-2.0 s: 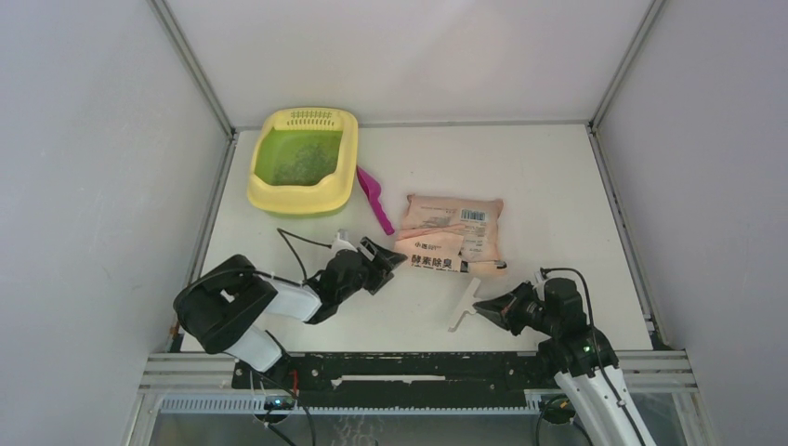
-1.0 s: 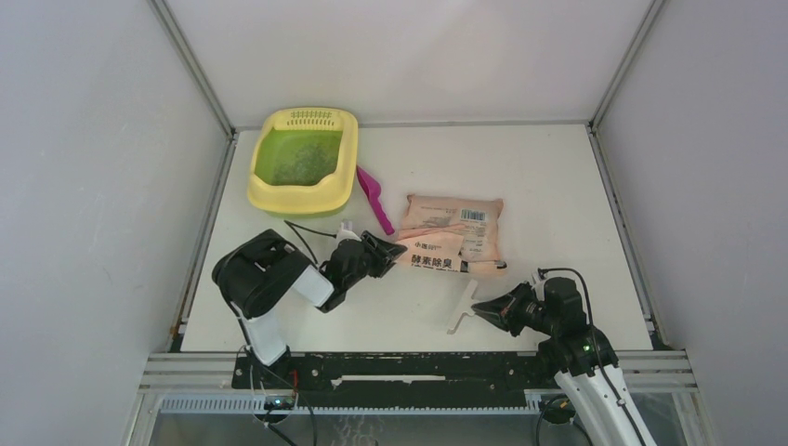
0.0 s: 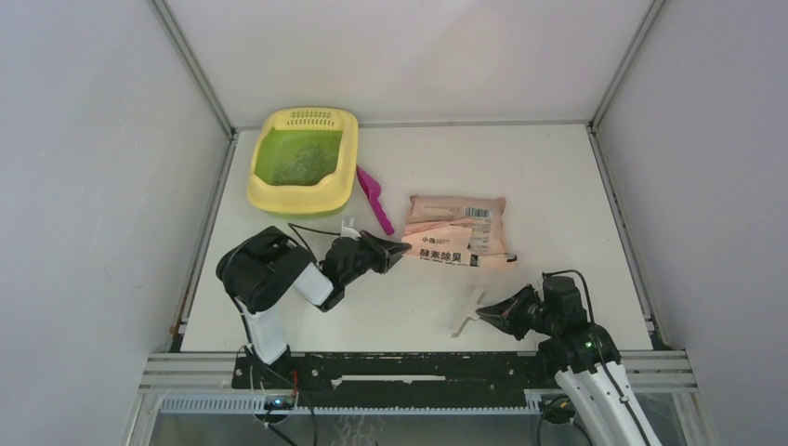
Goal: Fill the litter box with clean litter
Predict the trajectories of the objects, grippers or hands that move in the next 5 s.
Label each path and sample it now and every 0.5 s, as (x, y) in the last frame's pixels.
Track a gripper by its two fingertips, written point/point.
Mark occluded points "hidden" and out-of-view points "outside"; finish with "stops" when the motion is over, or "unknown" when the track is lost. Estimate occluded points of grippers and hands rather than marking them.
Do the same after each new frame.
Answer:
pink litter bag: (457, 230) (460, 232) (462, 233) (462, 234) (466, 235) (470, 230) stops
white bag clip: (468, 312) (475, 293) (480, 281) (484, 277) (490, 271) (494, 263) (489, 276) (493, 267) (498, 261) (502, 256) (503, 252)
robot's left gripper: (411, 245)/(411, 245) (419, 248)/(419, 248) (419, 247)/(419, 247) (422, 248)/(422, 248) (429, 251)/(429, 251) (439, 245)/(439, 245) (443, 240)/(443, 240) (438, 244)/(438, 244) stops
robot's right gripper: (479, 313)/(479, 313) (485, 297)/(485, 297) (491, 286)/(491, 286) (495, 281)/(495, 281) (500, 279)/(500, 279) (505, 268)/(505, 268) (497, 286)/(497, 286) (503, 272)/(503, 272) (506, 268)/(506, 268) (510, 264)/(510, 264) (512, 258)/(512, 258)

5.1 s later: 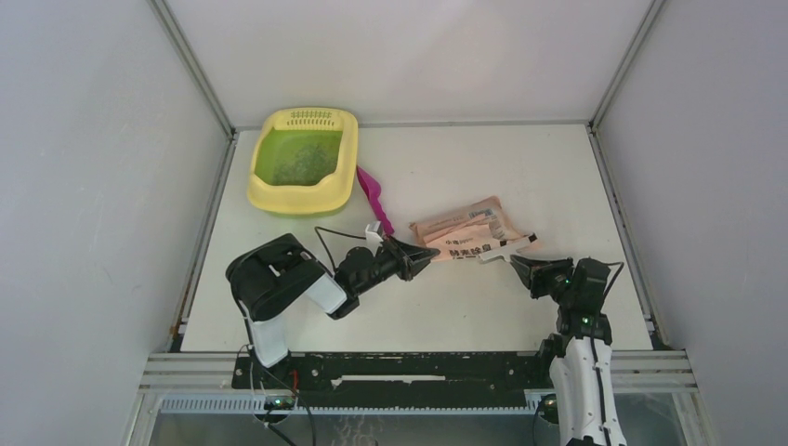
pink litter bag: (470, 230) (470, 231) (470, 231) (469, 230) (468, 234) (465, 245) (461, 247) (477, 240) (486, 196) (491, 174) (493, 209)
white bag clip: (504, 251) (503, 252) (502, 251) (500, 248) (498, 252) (493, 262) (488, 264) (506, 232) (512, 185) (511, 175) (511, 232)
robot's left gripper: (440, 250)/(440, 250) (441, 254)/(441, 254) (442, 256)/(442, 256) (443, 257)/(443, 257) (445, 259)/(445, 259) (430, 264)/(430, 264) (427, 265)/(427, 265) (441, 240)/(441, 240) (461, 177)/(461, 177) (452, 167)/(452, 167) (440, 249)/(449, 228)
robot's right gripper: (512, 259)/(512, 259) (512, 259)/(512, 259) (509, 258)/(509, 258) (507, 250)/(507, 258) (505, 246)/(506, 262) (523, 246)/(522, 263) (521, 252)/(521, 252) (542, 208)/(542, 208) (550, 157)/(550, 157) (552, 134)/(552, 134) (551, 195)/(555, 206)

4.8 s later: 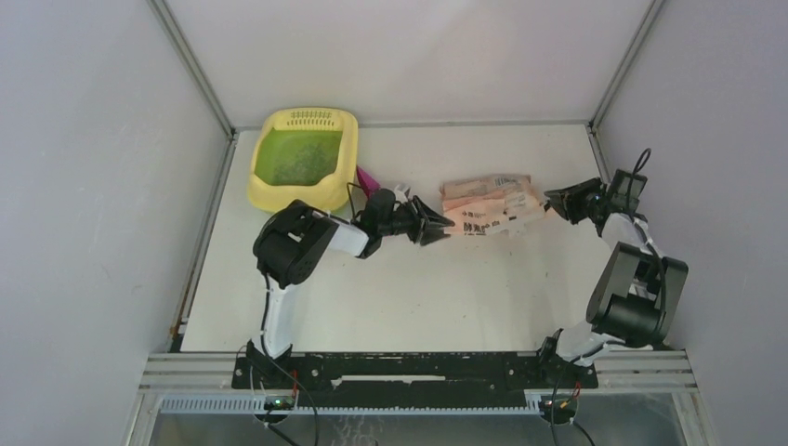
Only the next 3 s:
white bag clip: (510, 227) (513, 245) (513, 245) hidden hidden hidden hidden
magenta scoop: (374, 198) (374, 198) (374, 198) (374, 198) (376, 199) (399, 211) (422, 215)
robot's left gripper: (450, 231)/(453, 222) (436, 215)/(446, 198) (342, 238)/(359, 223) (318, 261)/(338, 244) (318, 263)/(339, 247) (319, 268)/(340, 252) (312, 272)/(335, 256)
robot's right gripper: (546, 192)/(547, 198) (532, 192)/(543, 204) (423, 192)/(442, 192) (382, 207)/(402, 202) (373, 213)/(385, 210) (398, 219)/(402, 218) (394, 231)/(424, 224)

